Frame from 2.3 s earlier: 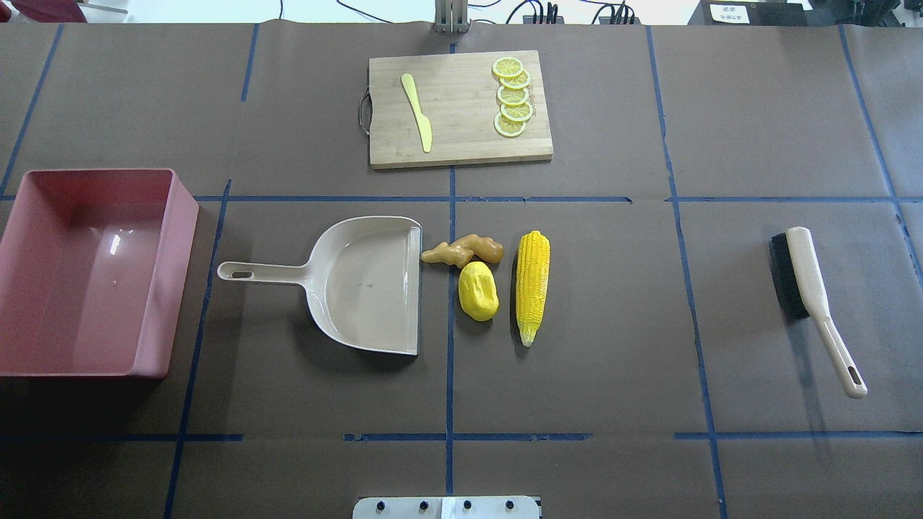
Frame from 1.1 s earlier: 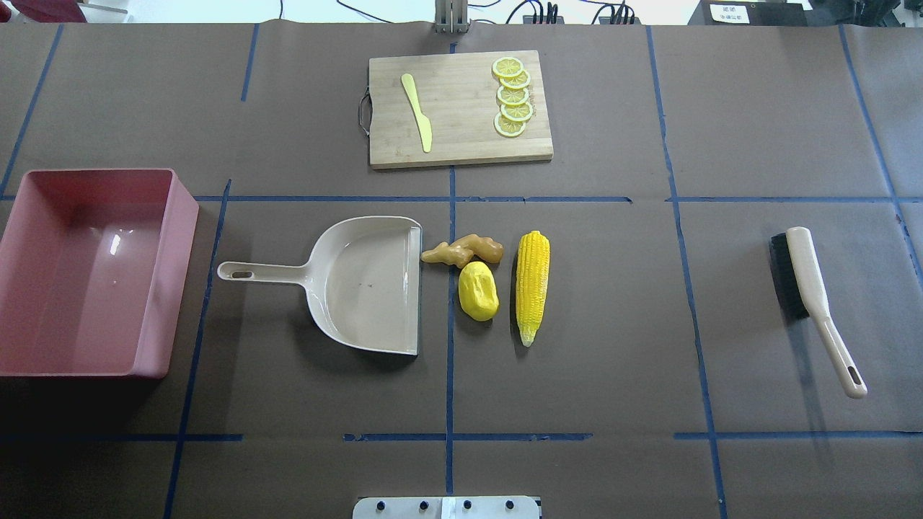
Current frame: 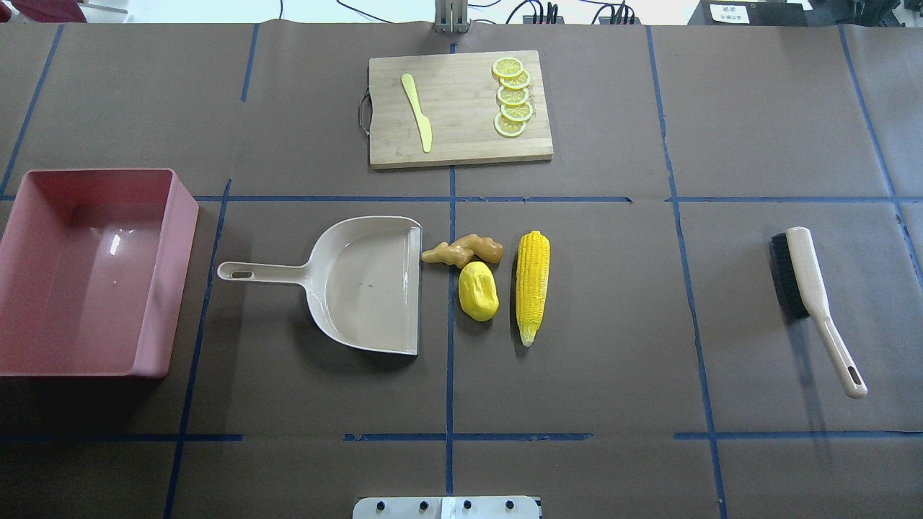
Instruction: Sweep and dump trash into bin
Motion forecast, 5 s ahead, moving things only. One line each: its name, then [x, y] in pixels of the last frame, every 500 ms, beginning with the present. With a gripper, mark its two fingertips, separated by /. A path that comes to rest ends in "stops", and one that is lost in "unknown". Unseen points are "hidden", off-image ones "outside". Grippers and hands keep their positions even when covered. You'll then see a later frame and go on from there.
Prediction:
beige hand brush with black bristles: [812, 298] [812, 298] [812, 298] [812, 298] [812, 298] [812, 298] [812, 298] [812, 298] [812, 298] [812, 290] [802, 269]
robot's left gripper: outside outside outside/[28, 188] [132, 169]/[151, 216] [176, 171]/[192, 221] [195, 167]/[210, 218] [198, 169]/[213, 220] [200, 171]/[215, 222] [201, 170]/[215, 221] [200, 169]/[215, 220] [205, 179]/[214, 233]
robot's right gripper: outside outside outside outside [904, 231]/outside [827, 287]/[885, 296] [809, 324]/[867, 330] [807, 345]/[865, 350] [806, 350]/[850, 354] [810, 353]/[826, 354] [809, 327]/[825, 329]

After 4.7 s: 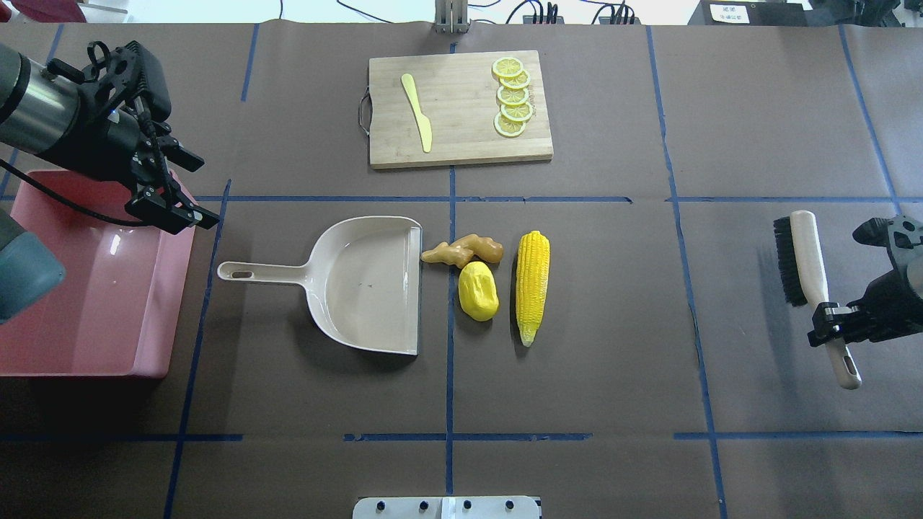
beige hand brush with black bristles: [812, 285] [795, 258] [779, 236] [767, 230] [763, 229] [762, 229] [762, 228] [760, 228] [751, 231] [693, 249] [648, 270]
robot's left gripper: [202, 170]/[216, 222] [217, 195]/[221, 250] [264, 254]/[262, 310] [267, 259]/[258, 311] [274, 255]/[265, 304] [280, 254]/[271, 301] [278, 263]/[270, 302] [275, 270]/[272, 291] stops
robot's right gripper: [809, 342]/[825, 344] [803, 318]/[818, 320] [773, 295]/[788, 297] [764, 292]/[780, 294] [758, 291]/[774, 292] [757, 291]/[773, 292] [757, 291]/[773, 292] [758, 291]/[773, 292] [747, 293]/[763, 294] [691, 307]/[708, 308] [651, 332]/[669, 330]

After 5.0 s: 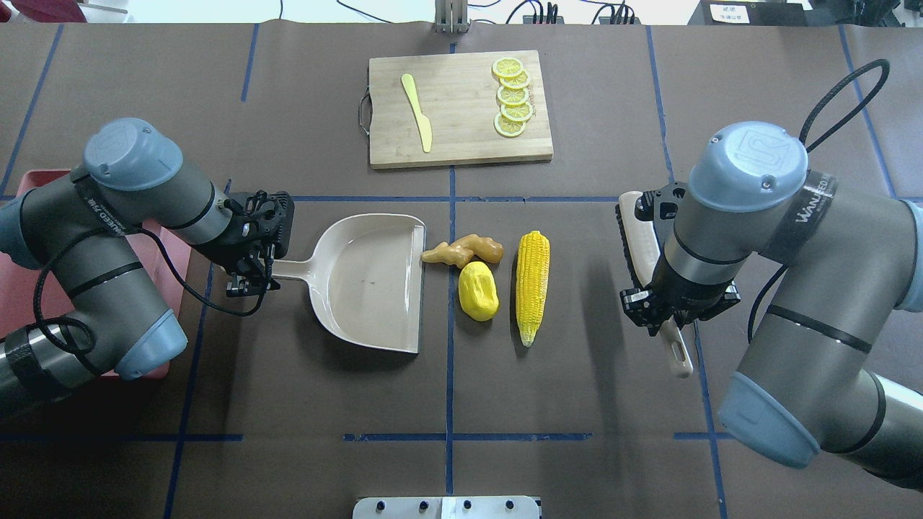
beige hand brush with black bristles: [649, 270] [624, 281] [604, 291] [598, 300] [592, 309] [579, 316] [556, 320] [512, 316] [458, 310] [416, 304] [397, 300]
ginger root: [463, 252] [463, 252] [463, 252] [463, 252] [463, 252] [463, 252] [462, 252] [431, 256] [393, 261] [371, 264] hidden
yellow lemon-like toy food: [477, 291] [477, 291] [477, 291] [477, 291] [477, 291] [477, 291] [477, 291] [459, 292] [423, 293] [390, 294] [371, 293]
robot's right gripper: [651, 331]/[670, 329] [629, 351]/[647, 348] [612, 344]/[629, 340] [613, 350]/[630, 346] [606, 369]/[623, 366] [598, 379]/[615, 377] [563, 376]/[579, 375] [520, 373]/[536, 372] [472, 367]/[488, 366] [430, 361]/[446, 360] [404, 355]/[420, 354]

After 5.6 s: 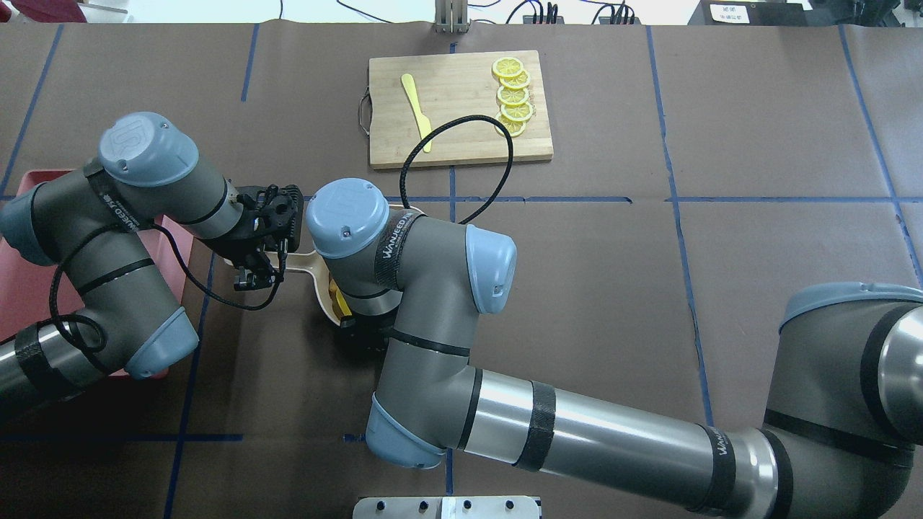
beige dustpan: [353, 271] [354, 271] [355, 271] [361, 279] [367, 288] [374, 295] [382, 301] [387, 290] [357, 250] [261, 188] [159, 132]
beige hand brush with black bristles: [375, 296] [382, 282] [407, 257] [421, 246] [435, 236] [471, 230] [536, 230] [607, 239] [670, 244] [703, 235] [727, 229]
ginger root: hidden [347, 255] [351, 255] [358, 262] [366, 269] [372, 277] [378, 282] [381, 271] [350, 234] [258, 174] [156, 121]
yellow lemon-like toy food: [350, 293] [355, 295] [365, 300] [372, 308] [379, 316] [385, 324] [392, 329] [397, 318] [367, 280] [271, 221] [171, 168]
yellow corn cob: hidden hidden [388, 284] [398, 293] [408, 302] [416, 309] [424, 314] [429, 302] [401, 260] [309, 196] [211, 138]
robot's left gripper: [280, 262]/[278, 280] [280, 262]/[278, 280] [281, 263]/[279, 280] [284, 263]/[282, 281] [295, 268]/[293, 286] [302, 278]/[299, 295] [310, 285]/[307, 303] [315, 284]/[312, 302] [297, 251]/[294, 270] [190, 199]/[185, 219] [74, 156]/[70, 177]
robot's right gripper: [392, 355]/[409, 354] [391, 345]/[408, 344] [408, 322]/[426, 322] [422, 311]/[440, 312] [427, 307]/[445, 308] [444, 296]/[462, 297] [529, 299]/[549, 300] [597, 302]/[617, 303] [667, 314]/[687, 314] [716, 302]/[736, 301] [724, 301]/[744, 299]

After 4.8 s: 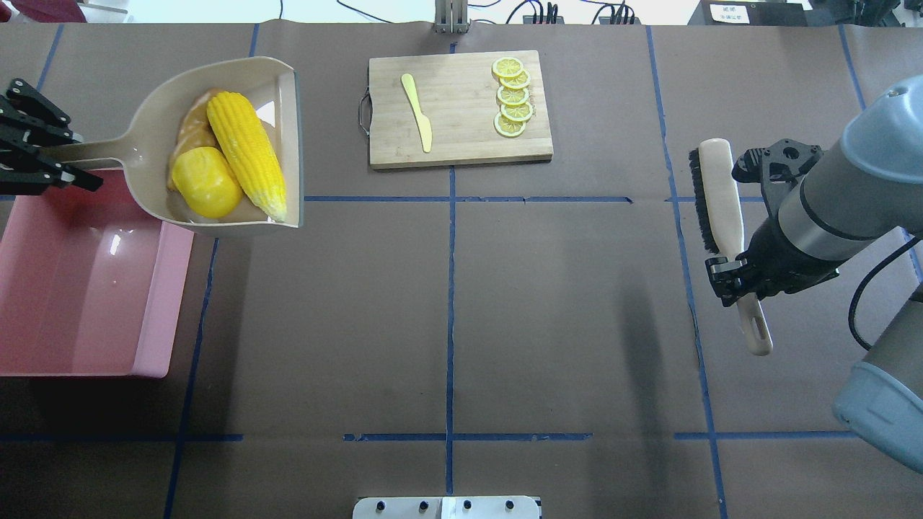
beige dustpan: [196, 146] [85, 126] [17, 121] [12, 116] [10, 163] [8, 216] hidden hidden hidden hidden hidden
beige hand brush with black bristles: [725, 229] [727, 228] [728, 228] [728, 228] [729, 229] [730, 229] [736, 234] [737, 236] [741, 238] [752, 242] [789, 258]
ginger root: [195, 134] [87, 115] [9, 110] hidden hidden hidden hidden [88, 281] [88, 296] [88, 310] [88, 310]
yellow lemon-like toy food: [206, 182] [101, 164] [26, 160] [8, 152] hidden hidden hidden [82, 308] [105, 314] [125, 319] [125, 319]
yellow corn cob: [247, 153] [141, 130] [59, 121] [32, 111] [17, 170] [5, 233] [4, 271] [109, 249] [129, 243] [137, 239] [137, 239]
robot's left gripper: [108, 165]/[104, 186] outside outside outside outside outside outside outside outside outside outside
robot's right gripper: [723, 301]/[743, 300] [725, 299]/[745, 298] [726, 299]/[746, 298] [726, 299]/[746, 298] [727, 299]/[747, 298] [728, 300]/[747, 299] [732, 305]/[752, 304] [735, 306]/[755, 306] [735, 307]/[755, 306] [753, 310]/[773, 309] [789, 314]/[809, 312]

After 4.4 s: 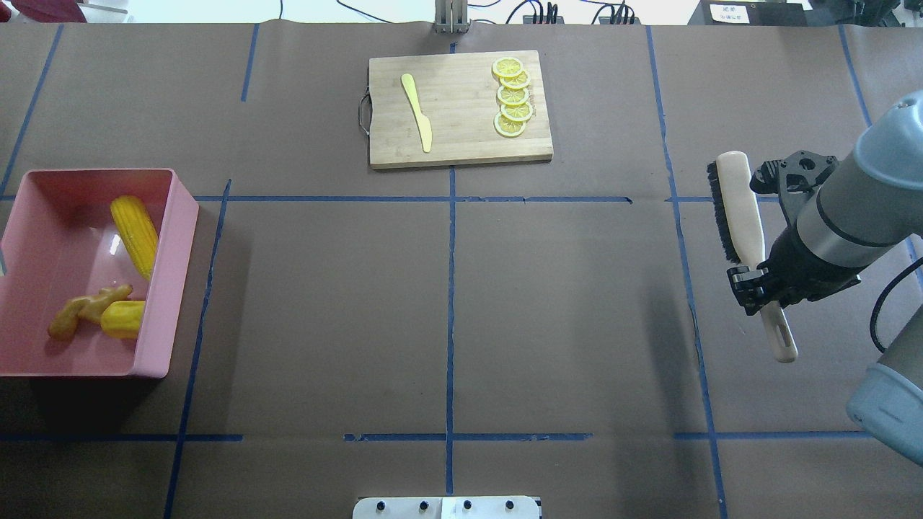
beige dustpan: hidden hidden [153, 192] [210, 210] [270, 227] [296, 235] [311, 241] [323, 263] [339, 286] [363, 296] [370, 303]
beige hand brush with black bristles: [746, 239] [782, 255] [819, 271] [843, 286] [846, 295] [846, 303] [844, 311] stops
robot's left gripper: outside outside outside [108, 213]/[110, 236] [186, 229]/[188, 250] [211, 232]/[211, 253] [228, 239]/[228, 258] [237, 250]/[237, 270] [256, 274]/[253, 294] [288, 281]/[285, 299] [299, 289]/[296, 308]
robot's right gripper: [747, 310]/[767, 308] [783, 311]/[803, 309] [820, 333]/[838, 332] [841, 346]/[858, 348] [843, 352]/[860, 354] [845, 359]/[862, 361] [843, 362]/[868, 365] [830, 355]/[889, 363] [829, 347]/[890, 355] [832, 327]/[893, 336] [838, 318]/[900, 327]

